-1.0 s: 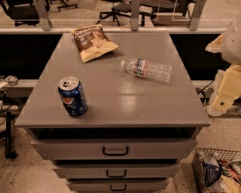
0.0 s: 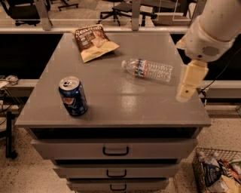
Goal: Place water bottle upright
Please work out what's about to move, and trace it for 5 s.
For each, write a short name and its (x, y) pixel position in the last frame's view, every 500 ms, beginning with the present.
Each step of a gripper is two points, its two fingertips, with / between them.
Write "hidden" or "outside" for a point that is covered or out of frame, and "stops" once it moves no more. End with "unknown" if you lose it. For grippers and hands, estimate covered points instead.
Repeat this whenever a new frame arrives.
clear plastic water bottle: (148, 70) (148, 70) (148, 70) (148, 69) (149, 65) (149, 61) (152, 52) (161, 50) (166, 49) (169, 51) (171, 54)
robot gripper: (181, 100)/(177, 46) (159, 90)/(159, 44) (148, 86)/(150, 47) (142, 82)/(146, 49) (143, 76)/(146, 51) (143, 70)/(147, 52) (144, 60)/(149, 44) (152, 56)/(156, 41) (159, 54)/(164, 39) (162, 56)/(167, 42) (165, 58)/(170, 46)

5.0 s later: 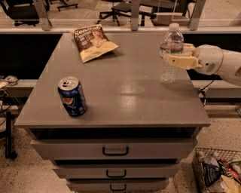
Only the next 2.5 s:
clear plastic water bottle: (171, 54) (172, 57) (171, 60) (172, 61) (172, 62) (173, 63)
robot gripper: (165, 58)/(170, 46) (165, 61)/(170, 48) (165, 66)/(170, 52) (171, 73)/(173, 49) (178, 80)/(175, 46) (182, 85)/(177, 44)

